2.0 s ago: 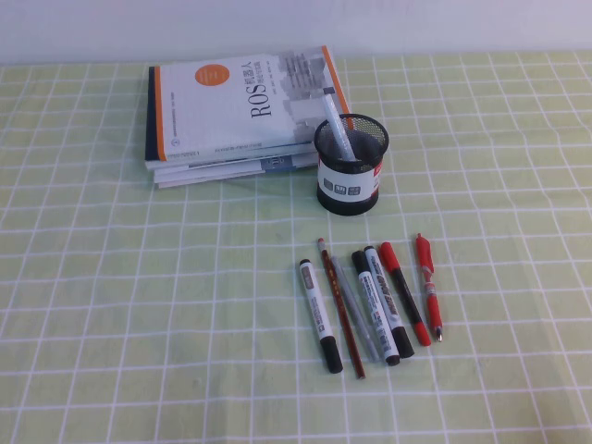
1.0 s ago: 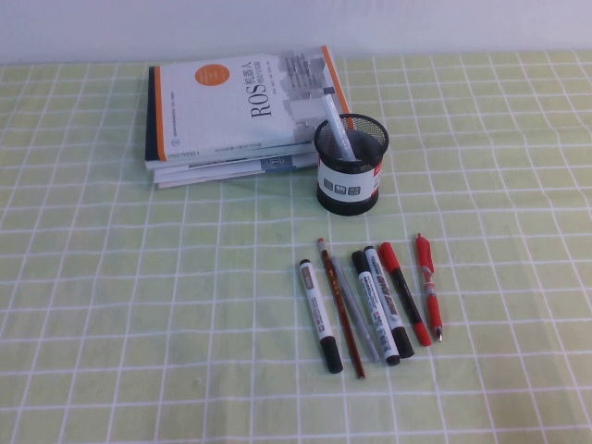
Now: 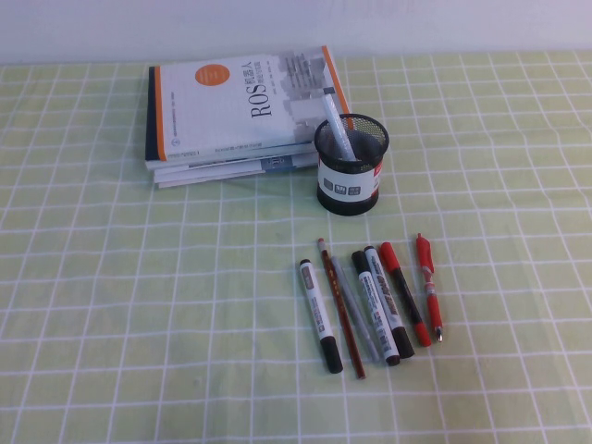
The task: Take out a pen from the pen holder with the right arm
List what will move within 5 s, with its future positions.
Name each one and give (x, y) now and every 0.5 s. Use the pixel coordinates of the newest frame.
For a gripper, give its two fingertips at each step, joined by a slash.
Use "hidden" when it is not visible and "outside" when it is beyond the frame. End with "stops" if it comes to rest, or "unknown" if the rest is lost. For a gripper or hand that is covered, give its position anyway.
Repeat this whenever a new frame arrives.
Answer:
white pen: (345, 147) (345, 147) (345, 147) (345, 147) (345, 147) (345, 147) (345, 147) (346, 147) (352, 130) (377, 82) (412, 201)
black robot gripper: outside (475, 253)/(470, 221) (398, 208)/(396, 177) (322, 162)/(323, 132) (311, 153)/(313, 117) (300, 147)/(305, 111) (300, 145)/(310, 108) (301, 144)/(316, 114) (301, 118)/(318, 94) (321, 54)/(329, 40) (357, 139)/(372, 126)

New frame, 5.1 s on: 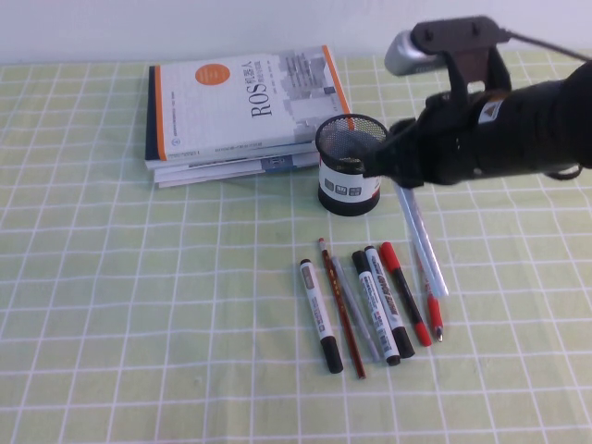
white pen: (419, 234) (420, 302) (377, 305) (334, 309) (307, 313) (304, 316) stops
black robot gripper: (364, 165)/(381, 151) (359, 225)/(381, 233) (318, 235)/(341, 243) (276, 245)/(301, 254) (257, 245)/(282, 248) (271, 227)/(295, 219) (384, 297)/(388, 267) (562, 425)/(535, 366) (586, 396)/(564, 345) outside outside

